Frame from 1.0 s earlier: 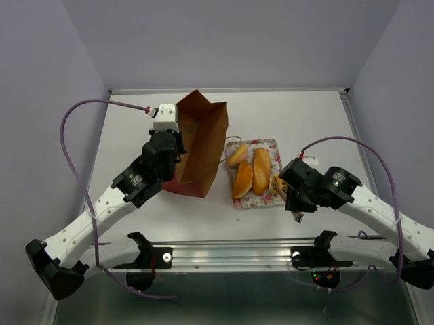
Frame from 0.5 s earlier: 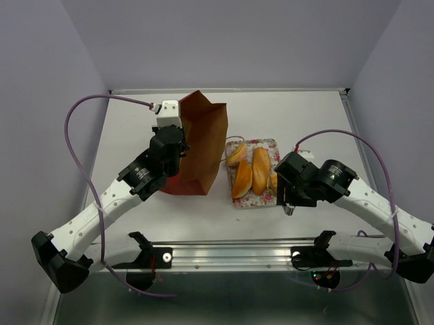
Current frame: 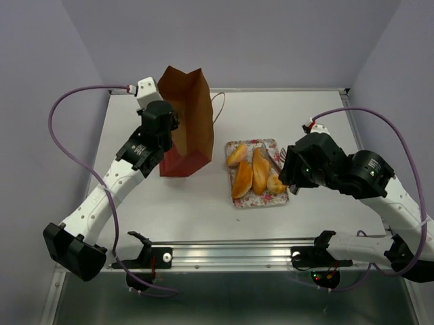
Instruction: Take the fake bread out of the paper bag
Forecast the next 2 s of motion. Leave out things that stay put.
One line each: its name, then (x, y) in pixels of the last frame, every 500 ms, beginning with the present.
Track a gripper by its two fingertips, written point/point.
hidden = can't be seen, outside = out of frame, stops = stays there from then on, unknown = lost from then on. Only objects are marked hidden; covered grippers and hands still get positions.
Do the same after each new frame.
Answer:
brown and red paper bag: (185, 123) (169, 118) (168, 126) stops
metal tongs: (283, 168) (296, 134) (304, 121) (303, 129) (297, 133)
robot's left gripper: (164, 110)/(164, 110) (146, 104)/(146, 104) (147, 113)/(147, 113) (135, 120)/(153, 109) (113, 105)/(135, 92)
robot's right gripper: (282, 174)/(295, 175) (298, 140)/(309, 142) (301, 127)/(310, 129) (297, 140)/(310, 141) (303, 130)/(323, 135)

